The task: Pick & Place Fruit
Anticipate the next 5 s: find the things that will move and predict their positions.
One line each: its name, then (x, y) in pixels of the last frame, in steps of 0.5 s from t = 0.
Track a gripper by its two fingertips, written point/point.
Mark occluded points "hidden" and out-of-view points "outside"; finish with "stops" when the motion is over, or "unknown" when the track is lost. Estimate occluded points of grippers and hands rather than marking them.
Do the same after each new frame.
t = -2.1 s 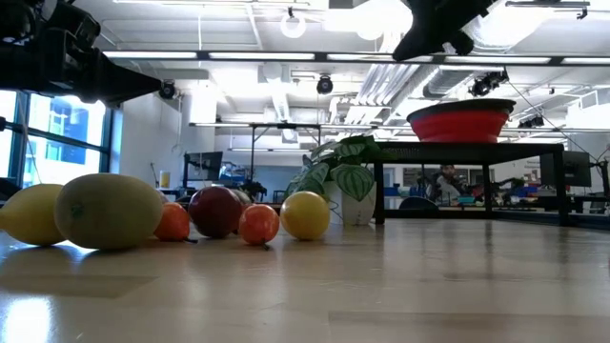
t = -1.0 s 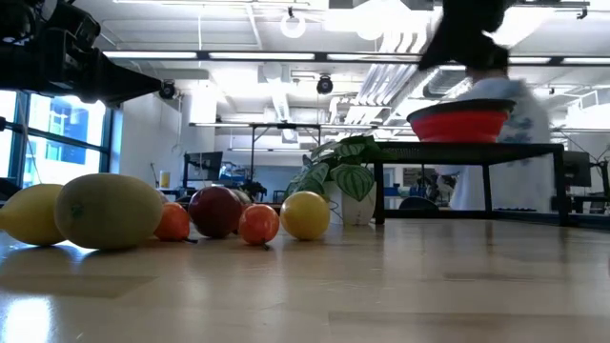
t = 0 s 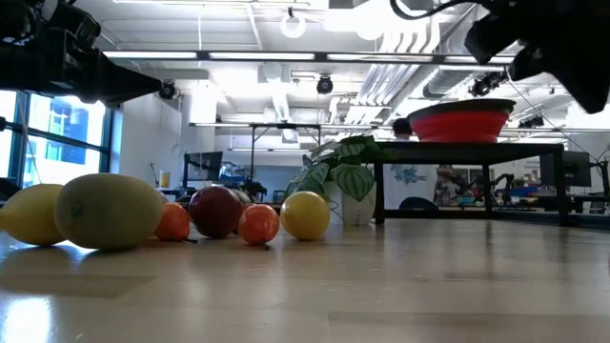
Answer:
robot's right gripper: (605, 112)/(605, 112) outside outside outside outside outside outside outside outside outside outside

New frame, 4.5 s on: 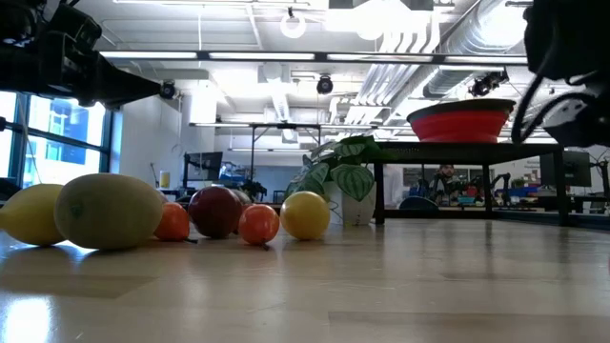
robot's right gripper: outside outside outside outside outside outside outside outside outside outside (600, 206)/(596, 204)

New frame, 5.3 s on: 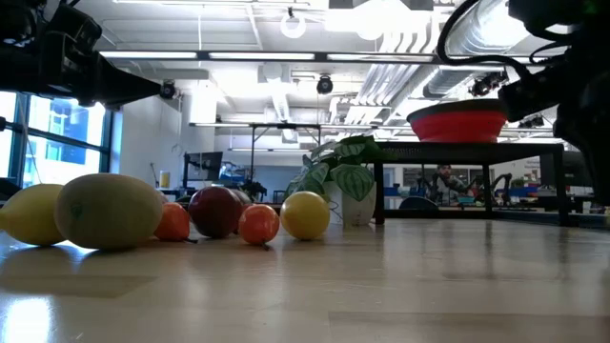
small yellow lemon: (608, 218) hidden hidden hidden hidden hidden (594, 217) (548, 216) (518, 215) (507, 215) (499, 215)
robot's right gripper: outside (603, 206)/(602, 206) (518, 156)/(518, 156) outside outside outside outside (514, 167)/(577, 174) (492, 211)/(548, 212) (481, 224)/(532, 226) (475, 221)/(518, 222)

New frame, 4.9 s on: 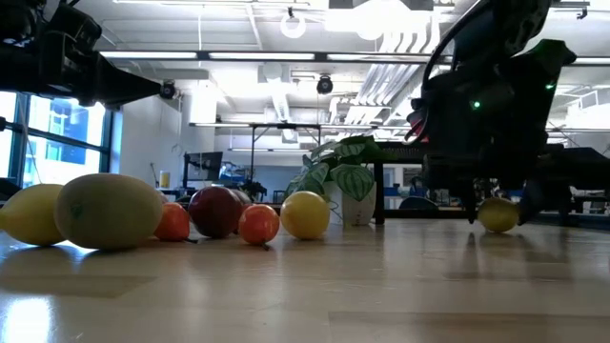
robot's right gripper: (474, 219)/(517, 220) (478, 225)/(521, 224) (477, 225)/(521, 225) (481, 225)/(515, 225) (482, 226)/(515, 225) (481, 228)/(515, 227) (478, 230)/(514, 228) (475, 229)/(513, 227) (472, 229)/(511, 228) (467, 230)/(509, 230) (466, 230)/(508, 230)

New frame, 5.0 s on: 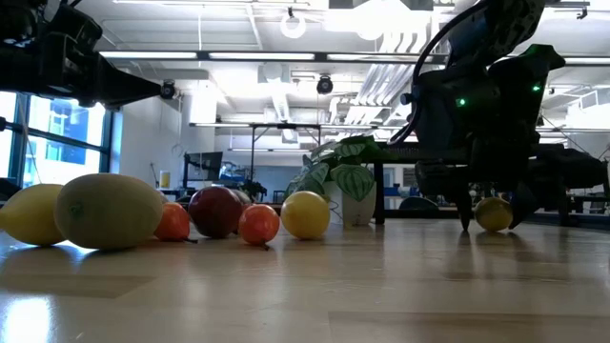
small yellow lemon: (494, 214) (494, 214) (492, 214) (491, 214) (485, 208) (459, 177) (413, 198) (391, 207) (384, 210) (378, 212) (371, 212)
robot's right gripper: (466, 230)/(508, 230) (466, 230)/(508, 230) (468, 229)/(503, 229) (470, 229)/(502, 229) (470, 224)/(502, 224) (439, 179)/(468, 183) (424, 116)/(440, 122) (418, 114)/(418, 114) (420, 135)/(420, 135) (412, 157)/(418, 159) (403, 157)/(420, 158)

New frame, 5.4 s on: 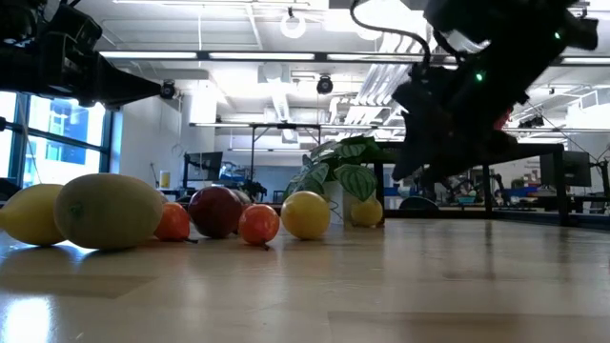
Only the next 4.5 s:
robot's right gripper: (396, 181)/(421, 187) (391, 194)/(413, 198) (378, 229)/(401, 225) (365, 228)/(389, 224) (362, 227)/(392, 222) (355, 227)/(385, 226) stops

